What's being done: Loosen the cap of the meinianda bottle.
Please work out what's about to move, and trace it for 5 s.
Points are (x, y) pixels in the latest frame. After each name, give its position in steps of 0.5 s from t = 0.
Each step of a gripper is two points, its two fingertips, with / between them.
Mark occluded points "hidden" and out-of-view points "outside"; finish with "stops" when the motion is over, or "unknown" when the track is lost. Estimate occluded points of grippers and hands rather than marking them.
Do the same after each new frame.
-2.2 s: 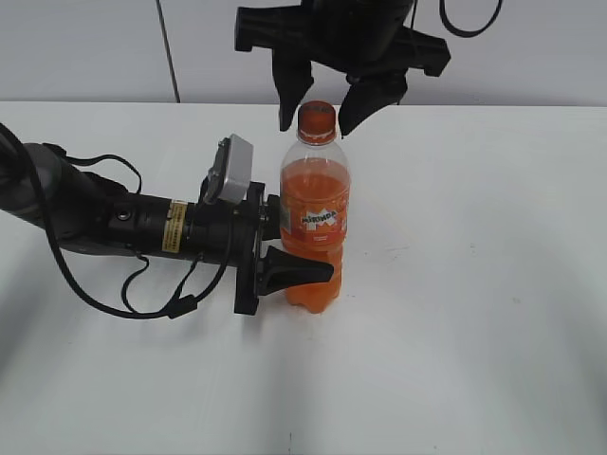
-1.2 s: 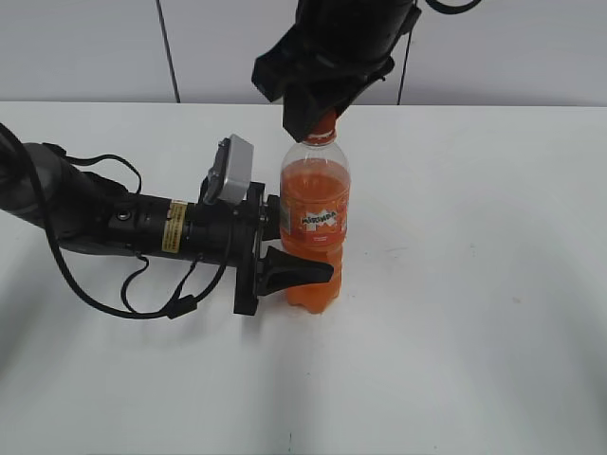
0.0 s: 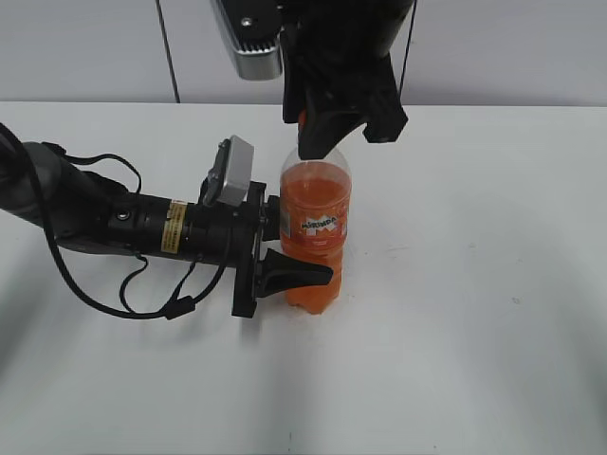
robot's right gripper: (315, 153)/(300, 127) (321, 151)/(304, 125) (320, 152)/(304, 125) (318, 152)/(303, 125) (314, 151)/(299, 119) (313, 152)/(299, 115) (287, 140)/(283, 103) (263, 51)/(308, 44) (286, 88)/(334, 92) (298, 111)/(346, 114) (297, 117)/(346, 121)

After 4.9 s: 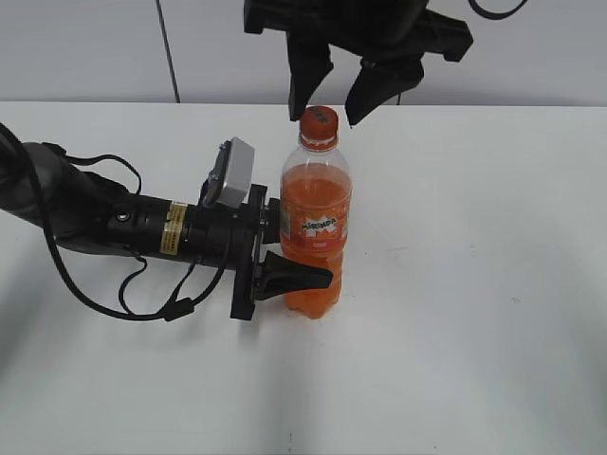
orange bottle cap: (320, 123) (319, 123) (319, 122) (318, 123) (317, 123) (315, 114) (314, 100) (325, 79) (408, 87) (509, 146) (526, 229)
robot's right gripper: (298, 117)/(346, 120) (290, 133)/(337, 136) (298, 134)/(332, 136) (303, 142)/(326, 128) (313, 148)/(315, 123) (319, 148)/(310, 122) (319, 129)/(311, 101) (310, 97)/(317, 71) (390, 91)/(413, 81) (522, 195)/(549, 195) (536, 285)/(561, 288)

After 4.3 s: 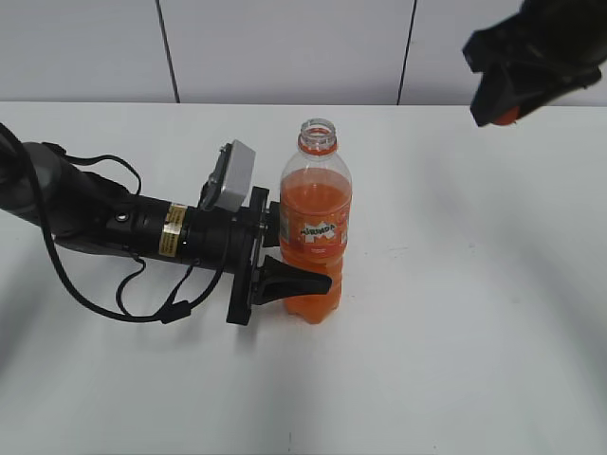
orange bottle cap: (501, 110) (519, 192) (536, 275) (536, 296) (530, 297) stops
robot's left gripper: (332, 249)/(332, 279) (332, 249)/(332, 279) (332, 249)/(332, 279) (332, 249)/(332, 279) (332, 249)/(332, 279) (332, 248)/(332, 282) (336, 212)/(336, 249) (339, 138)/(339, 181) (331, 15)/(334, 74) outside (0, 67)/(59, 73)
robot's right gripper: (483, 126)/(508, 121) (545, 266)/(571, 268) (529, 301)/(554, 303) (523, 302)/(557, 306) (515, 294)/(563, 301) (518, 239)/(566, 247) (518, 241)/(566, 249) (515, 240)/(563, 249) (516, 210)/(565, 220) (538, 169)/(590, 180) (559, 157)/outside

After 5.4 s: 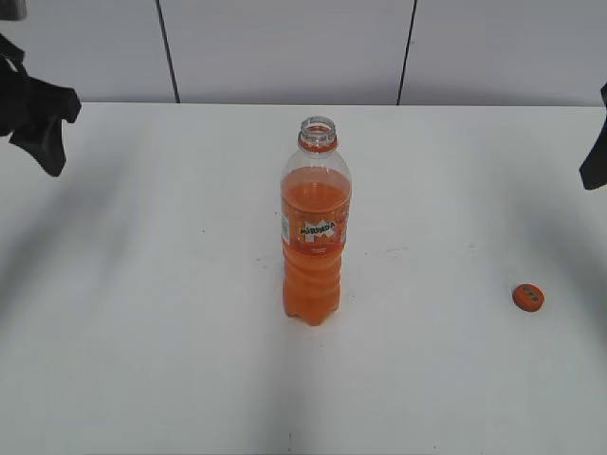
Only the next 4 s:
robot's left gripper: outside/(51, 162) outside/(44, 178) outside/(28, 177) outside outside stops
robot's right gripper: (594, 189)/outside outside outside outside outside stops

